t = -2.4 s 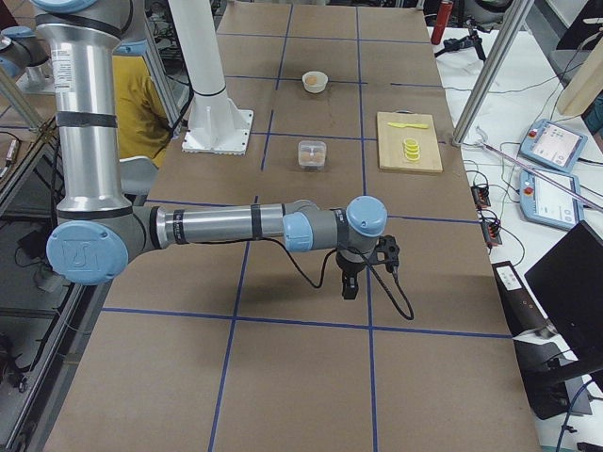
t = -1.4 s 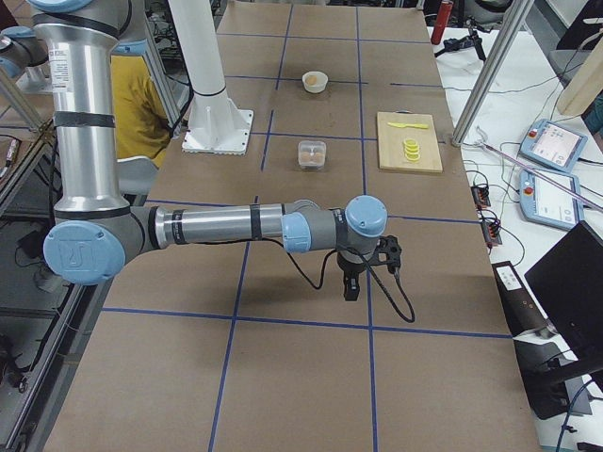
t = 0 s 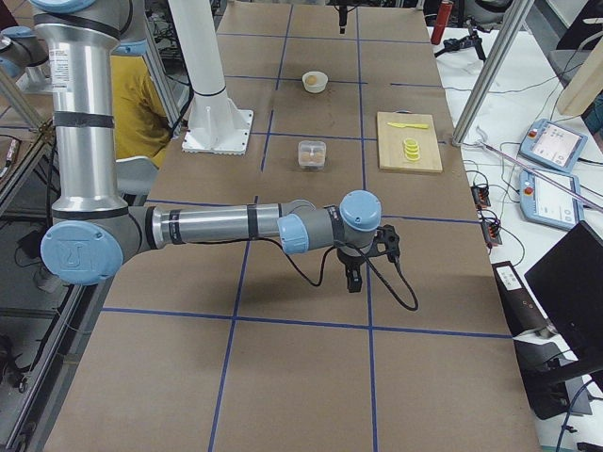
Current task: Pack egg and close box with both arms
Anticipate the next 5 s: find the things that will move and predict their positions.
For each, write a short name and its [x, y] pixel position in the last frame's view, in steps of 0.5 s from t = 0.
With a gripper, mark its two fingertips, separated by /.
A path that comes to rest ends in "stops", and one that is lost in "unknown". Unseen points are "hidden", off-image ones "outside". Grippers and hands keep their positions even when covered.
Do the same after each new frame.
robot's left gripper: [340, 30]/[340, 37] [328, 52]/[333, 61] [315, 66]/[321, 75] [311, 73]/[317, 84] [312, 74]/[317, 85] [311, 76]/[316, 86] [310, 77]/[315, 87] stops

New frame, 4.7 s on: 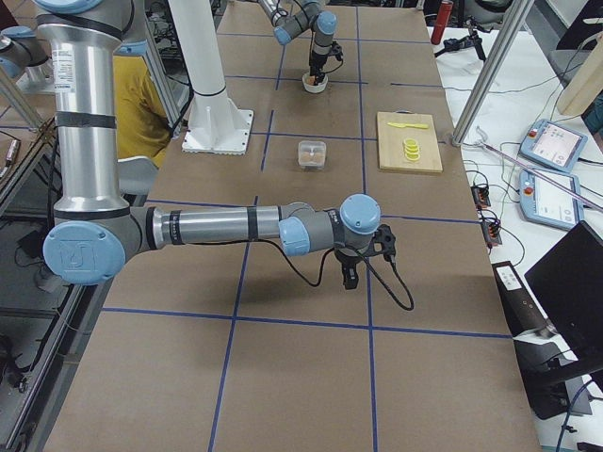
brown egg: [312, 81] [311, 79] [311, 77] [317, 82] [319, 99] [316, 118] [312, 128] [310, 133] [308, 138] [307, 141] [306, 144]
robot's left gripper: [310, 80]/[314, 89] [310, 81]/[313, 87] [312, 76]/[315, 83] [318, 81]/[321, 87] [322, 97]/[324, 103] [320, 121]/[322, 126] [314, 132]/[315, 137] [313, 137]/[314, 142] [311, 141]/[312, 146] stops

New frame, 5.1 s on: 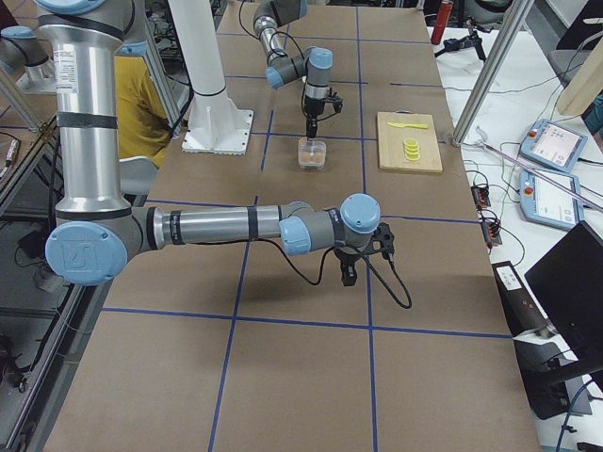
robot's left gripper: [307, 143]/[308, 148] [309, 144]/[310, 150] [310, 141]/[312, 149] [314, 135]/[316, 142] [323, 103]/[323, 109] [341, 68]/[340, 73] [351, 37]/[348, 44] [352, 29]/[348, 37] stops
robot's right gripper: [341, 250]/[345, 280] [341, 250]/[345, 280] [340, 250]/[345, 280] [341, 250]/[345, 280] [341, 230]/[345, 258] [336, 208]/[337, 213] [332, 182]/[332, 182] [327, 165]/[327, 165] [319, 161]/[319, 161] [316, 143]/[316, 143] [323, 157]/[323, 157]

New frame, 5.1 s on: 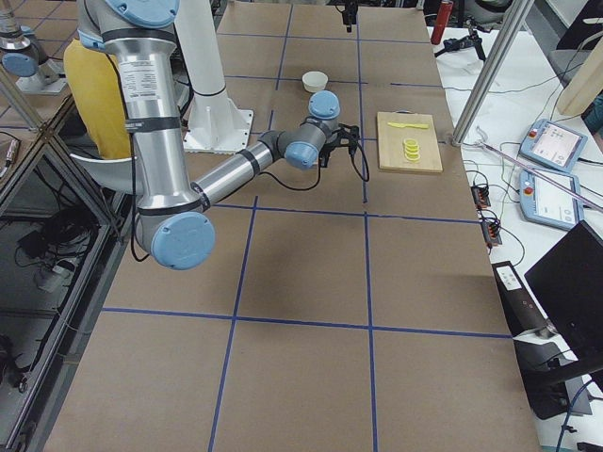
robot's left gripper: [352, 29]/[347, 36] [352, 18]/[347, 26] outside/[349, 7] outside outside/[340, 0] stops
robot's right gripper: [326, 165]/[326, 165] [333, 210]/[333, 210] [341, 248]/[341, 248] [346, 249]/[347, 268] [351, 244]/[357, 273] [347, 252]/[351, 282] [346, 258]/[348, 289] stops

